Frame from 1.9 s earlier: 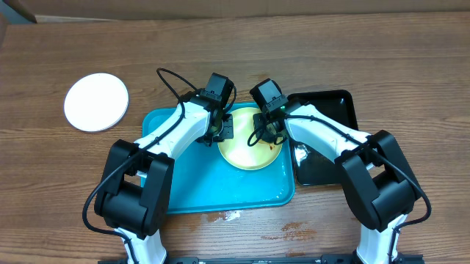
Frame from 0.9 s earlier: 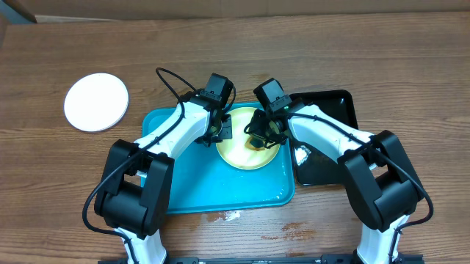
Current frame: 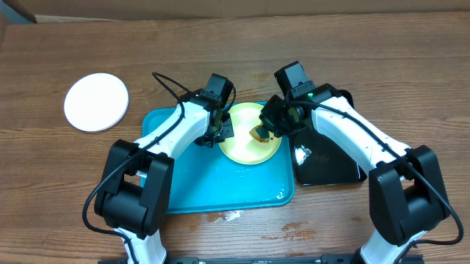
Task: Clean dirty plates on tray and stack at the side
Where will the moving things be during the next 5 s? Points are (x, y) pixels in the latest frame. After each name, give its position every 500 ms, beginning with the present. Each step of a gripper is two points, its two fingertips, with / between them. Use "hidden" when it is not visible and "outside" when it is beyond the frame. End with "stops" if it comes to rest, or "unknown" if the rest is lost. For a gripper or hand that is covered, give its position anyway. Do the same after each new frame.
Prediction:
green and yellow sponge: (261, 133) (258, 137) (258, 142) (253, 145) (244, 138) (258, 122) (299, 121) (325, 133) (325, 136) hidden hidden
robot's right gripper: (265, 125)/(265, 125) (267, 128)/(267, 128) (267, 138)/(267, 138) (264, 142)/(264, 142) (248, 132)/(248, 132) (258, 116)/(258, 116) (311, 115)/(311, 115) (312, 121)/(339, 124) (315, 135)/(345, 139) (325, 137)/(325, 137) (326, 148)/(327, 148)

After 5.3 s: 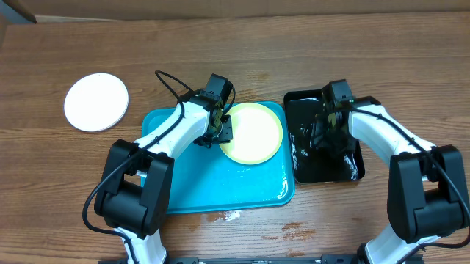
pale yellow plate: (250, 133) (250, 133) (250, 133) (246, 140) (234, 113) (229, 97) (228, 89) (190, 82) (115, 83) (93, 96) (97, 101)
green and yellow sponge: hidden (322, 136) (332, 128) (337, 128) (334, 124) stops
robot's left gripper: (211, 139)/(223, 137) (211, 138)/(223, 137) (210, 138)/(224, 137) (213, 140)/(213, 140) (186, 109)/(186, 109) (203, 99)/(204, 99) (203, 98)/(203, 98) (174, 90)/(174, 90) (59, 105)/(59, 105) (70, 116)/(71, 116) (76, 120)/(87, 93)
robot's right gripper: (316, 144)/(337, 147) (317, 125)/(329, 127) (318, 117)/(329, 119) (309, 119)/(342, 123) (310, 112)/(345, 116) stops

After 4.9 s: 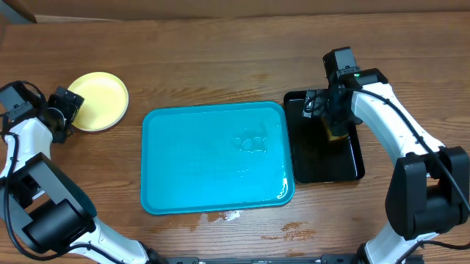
robot's left gripper: (69, 124)/(82, 97) (131, 96)/(142, 75) (165, 94)/(184, 75) stops
robot's right gripper: (310, 111)/(344, 116) (310, 111)/(344, 116) (310, 111)/(344, 116) (310, 111)/(344, 116) (317, 94)/(354, 100) (348, 81)/(392, 88) (412, 129)/(464, 133) (433, 142)/outside (397, 144)/(442, 140) (365, 140)/(402, 140) (355, 146)/(389, 149)

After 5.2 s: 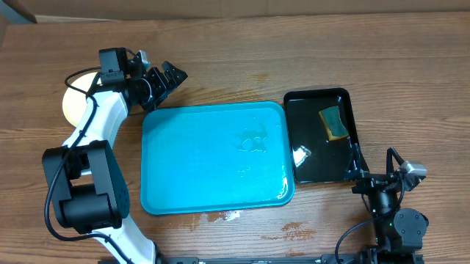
robot's left gripper: (166, 94)/(185, 75) (166, 94)/(185, 75) (157, 94)/(180, 75) (100, 61)/(137, 44) (122, 142)/(155, 128) (104, 142)/(140, 139) (110, 149)/(146, 142) (120, 157)/(161, 154) stops

